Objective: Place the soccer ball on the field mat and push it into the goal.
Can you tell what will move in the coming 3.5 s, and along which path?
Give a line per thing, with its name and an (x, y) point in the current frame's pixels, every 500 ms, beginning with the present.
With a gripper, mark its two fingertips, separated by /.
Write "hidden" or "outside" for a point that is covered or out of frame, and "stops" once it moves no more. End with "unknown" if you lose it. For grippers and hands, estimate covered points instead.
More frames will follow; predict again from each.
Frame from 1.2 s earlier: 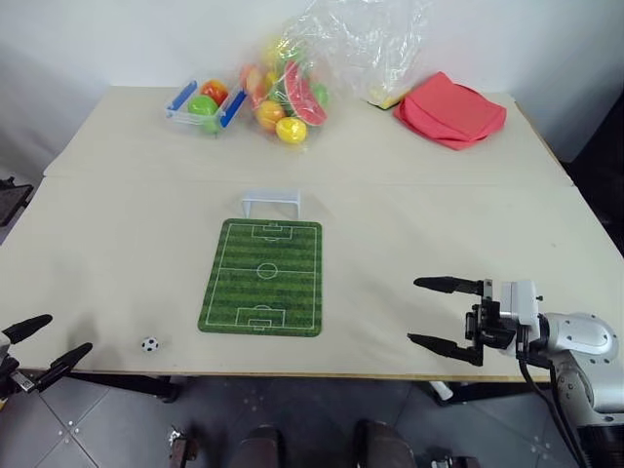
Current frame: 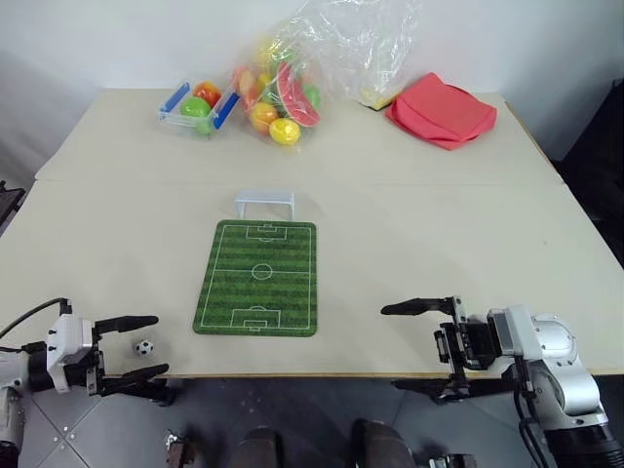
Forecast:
small black-and-white soccer ball: (144, 348) (175, 330) (231, 308) (254, 313) (257, 315) (259, 317) (260, 317) (265, 262)
left gripper: (158, 319)/(169, 367) (188, 319)/(191, 339) (244, 300)/(245, 317) (262, 307)/(263, 324) (246, 310)/(247, 333) (230, 314)/(231, 341) (268, 330)/(269, 337) (276, 247)/(277, 253)
right gripper: (381, 311)/(391, 383) (389, 301)/(395, 368) (404, 301)/(407, 363) (408, 304)/(408, 365) (404, 305)/(404, 366) (400, 306)/(401, 367) (403, 309)/(403, 370) (406, 285)/(391, 338)

